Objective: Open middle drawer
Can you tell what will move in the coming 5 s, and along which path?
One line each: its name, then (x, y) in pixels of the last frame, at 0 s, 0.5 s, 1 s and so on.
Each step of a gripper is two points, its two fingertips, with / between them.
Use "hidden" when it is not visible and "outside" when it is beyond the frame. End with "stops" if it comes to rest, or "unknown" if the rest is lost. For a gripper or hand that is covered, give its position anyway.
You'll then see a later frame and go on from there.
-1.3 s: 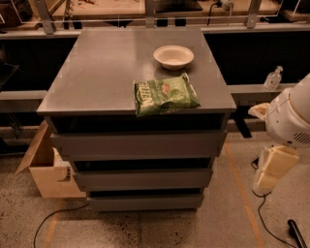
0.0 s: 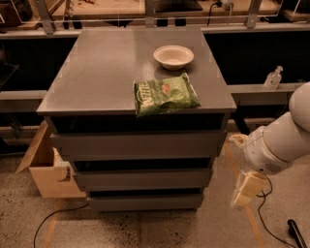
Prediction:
robot gripper: (229, 139)/(234, 207) (221, 147)/(229, 212) (214, 156)/(223, 218) (207, 164)/(217, 223) (201, 169)/(211, 226) (196, 172)/(204, 228) (192, 170)/(199, 225) (187, 166)/(193, 219) (184, 162)/(187, 211) (182, 159)/(183, 206) (180, 159)/(179, 204)

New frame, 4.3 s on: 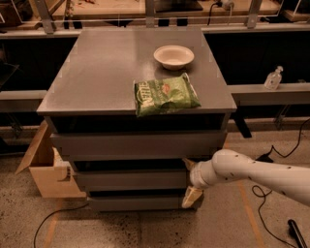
gray drawer: (143, 178) (143, 178) (143, 178) (143, 180) (143, 182) (143, 184) (142, 187) (142, 189) (142, 193) (142, 194) (142, 201)
robot gripper: (183, 159)/(184, 207) (181, 159)/(180, 205) (178, 159)/(176, 203) (177, 166)/(175, 201) (176, 173)/(174, 198) (176, 181)/(174, 198) (175, 190)/(175, 201) (176, 194)/(175, 206) (176, 200)/(176, 211) (177, 203)/(177, 214) (180, 216)/(179, 229)

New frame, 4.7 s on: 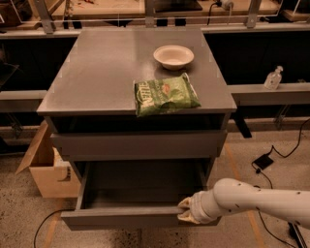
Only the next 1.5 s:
gray drawer: (142, 195) (142, 204) (141, 207) (141, 207)
robot gripper: (178, 205)/(178, 217) (182, 221)/(180, 235) (183, 228)/(181, 242) (183, 228)/(181, 242)

